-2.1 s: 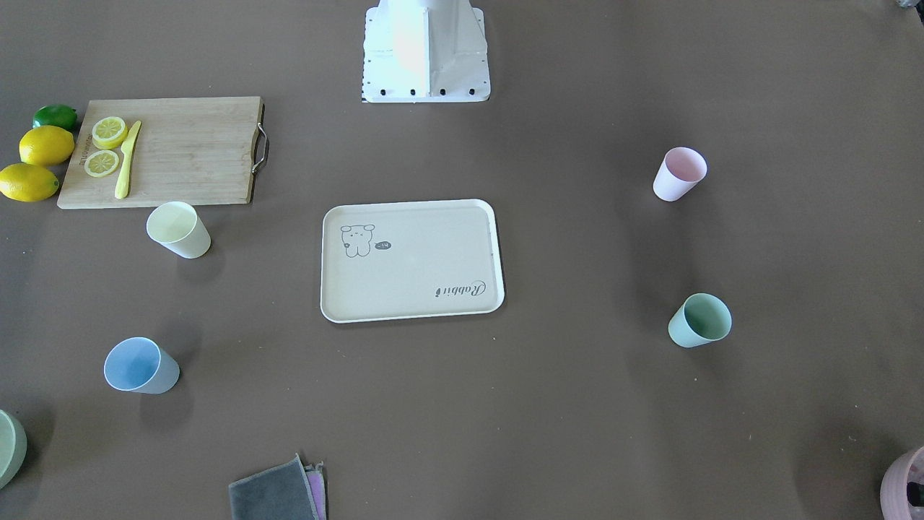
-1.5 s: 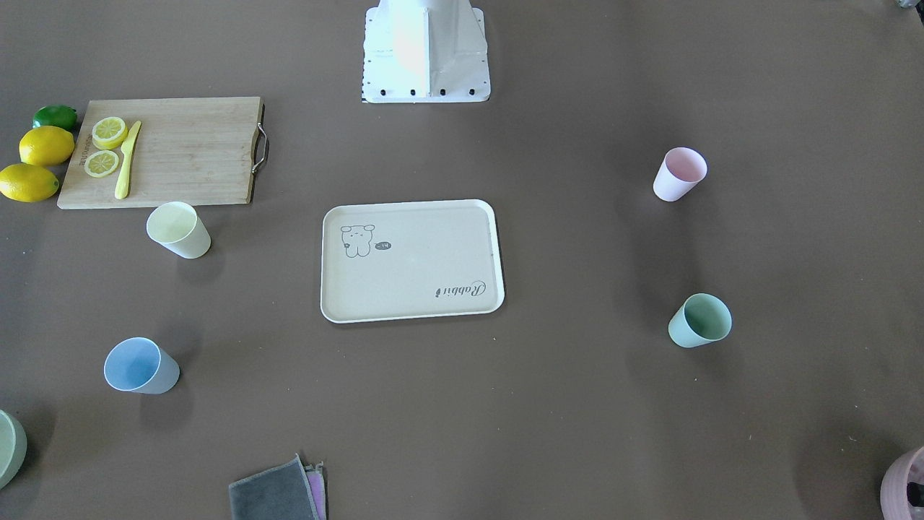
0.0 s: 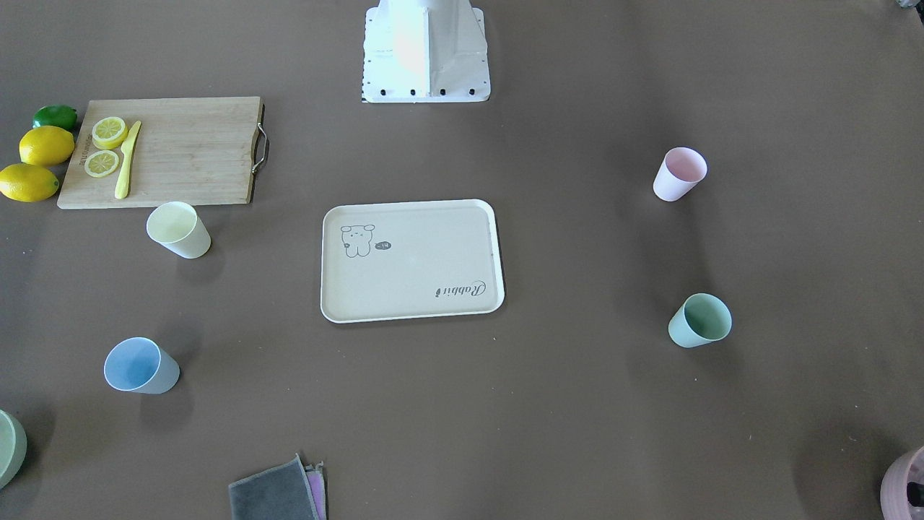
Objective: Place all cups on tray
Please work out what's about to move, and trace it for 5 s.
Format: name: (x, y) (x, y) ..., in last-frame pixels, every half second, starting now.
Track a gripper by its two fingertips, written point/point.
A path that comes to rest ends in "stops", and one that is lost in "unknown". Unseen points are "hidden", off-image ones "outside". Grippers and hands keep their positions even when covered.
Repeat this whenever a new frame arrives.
pale yellow cup: (179, 230) (179, 230) (179, 230) (179, 230) (179, 230) (179, 230) (179, 230) (179, 230) (179, 230) (198, 228) (218, 226)
robot's left gripper: outside outside outside outside outside outside/(923, 229) (863, 216)/(814, 220) (825, 209)/(777, 213) (821, 208)/(773, 212) (818, 206)/(770, 209) (811, 206)/(763, 208)
robot's right gripper: outside outside outside outside outside outside (110, 227)/(53, 231) (180, 212)/(127, 215) (180, 217)/(127, 218) (181, 225)/(158, 226) (196, 227)/(194, 228)

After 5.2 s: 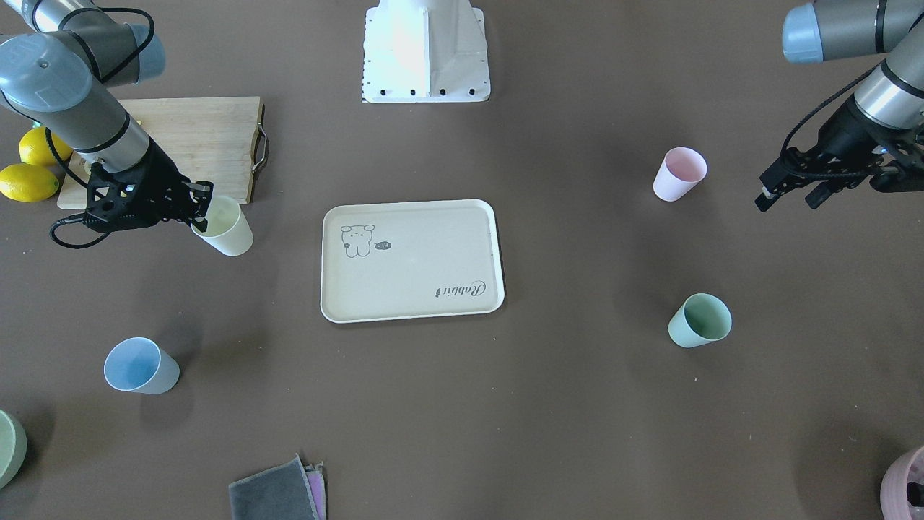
pale yellow cup: (224, 225) (266, 222) (308, 220) (331, 220) (336, 225) (341, 230) (348, 229) (356, 227) stops
pink cup: (679, 173) (679, 173) (679, 173) (679, 173) (679, 173) (679, 173) (650, 187) (621, 201) (566, 214) (502, 220) (473, 214)
robot's left gripper: (806, 206)/(758, 208) (750, 196)/(703, 199) (749, 184)/(705, 185) (747, 175)/(703, 175) (731, 170)/(690, 168) (693, 181)/(681, 180) (671, 190)/(669, 190) (644, 207)/(643, 207) (583, 213)/(582, 213) (517, 221)/(516, 222) (490, 210)/(489, 210)
robot's right gripper: (206, 228)/(205, 228) (264, 226)/(263, 226) (305, 221)/(303, 221) (310, 221)/(308, 221) (312, 222)/(310, 222) (321, 234)/(319, 234) (330, 234)/(329, 235) (341, 224)/(337, 224) (344, 231)/(302, 233) (279, 259)/(221, 263) (196, 291)/(134, 297)

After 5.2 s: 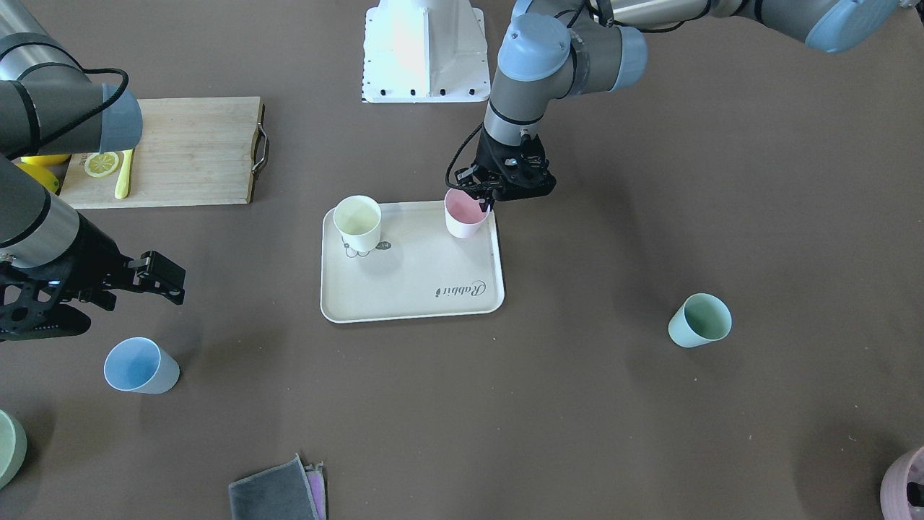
blue cup: (141, 365) (141, 365) (141, 365) (144, 359) (149, 352) (170, 351) (216, 341) (294, 316) (326, 304) (343, 294) (355, 288)
robot's left gripper: (486, 210)/(484, 211) (497, 212)/(466, 215) (521, 217)/(471, 220) (557, 227)/(503, 229) (594, 240)/(538, 241) (696, 263)/(635, 260) (775, 268)/(714, 262) (776, 298)/(719, 293) (769, 323)/(715, 319) (753, 323)/(707, 321) (732, 324)/(697, 323)
robot's right gripper: (180, 298)/(116, 304) (130, 321)/(63, 327) (123, 341)/(58, 346) (126, 351)/(67, 357) (128, 355)/(120, 356) (151, 354)/(147, 355) (225, 336)/(222, 337) (291, 314)/(289, 314) (325, 297)/(323, 297) (333, 289)/(331, 289) (345, 288)/(321, 289)

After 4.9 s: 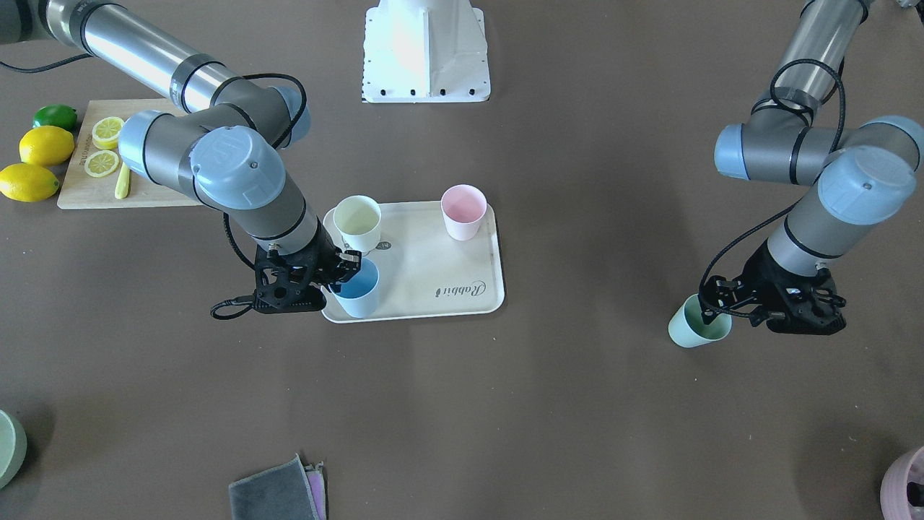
green cup: (700, 321) (664, 320) (629, 320) (584, 309) (530, 289) (476, 269) (473, 270) (479, 276) stops
robot's left gripper: (743, 324)/(702, 322) (696, 324)/(692, 324) (674, 331)/(672, 331) (578, 308)/(576, 309) (512, 283)/(511, 283) (494, 272)/(492, 272) (499, 274)/(488, 275) (563, 289)/(508, 290) (683, 308)/(620, 305) (874, 323)/(811, 325) outside
robot's right gripper: (339, 288)/(330, 288) (345, 294)/(295, 296) (313, 305)/(254, 305) (250, 321)/(188, 323) (199, 327)/(136, 330) (192, 327)/(129, 329) (190, 326)/(126, 328) (172, 323)/(109, 326) (111, 323)/(45, 330) outside outside

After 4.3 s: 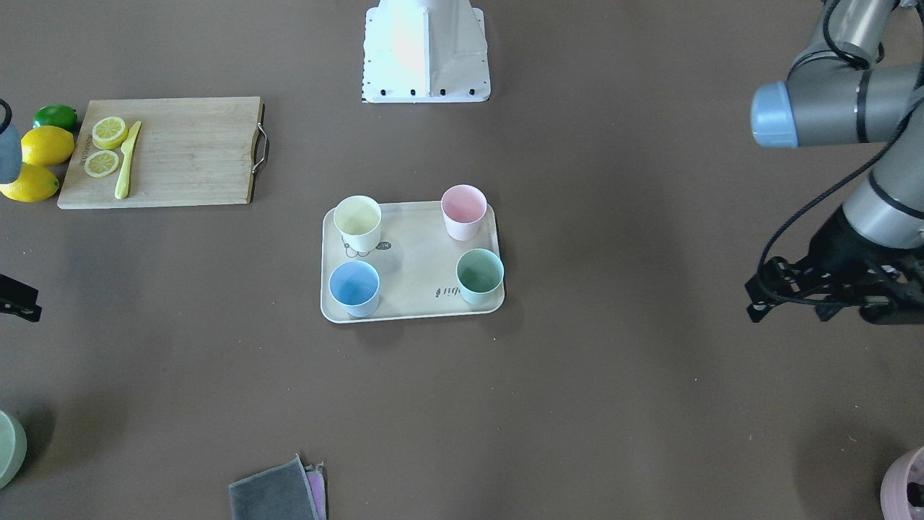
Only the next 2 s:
robot's left gripper: (815, 318)/(750, 317) outside/(880, 331) outside outside outside
robot's right gripper: (39, 315)/outside outside outside outside outside

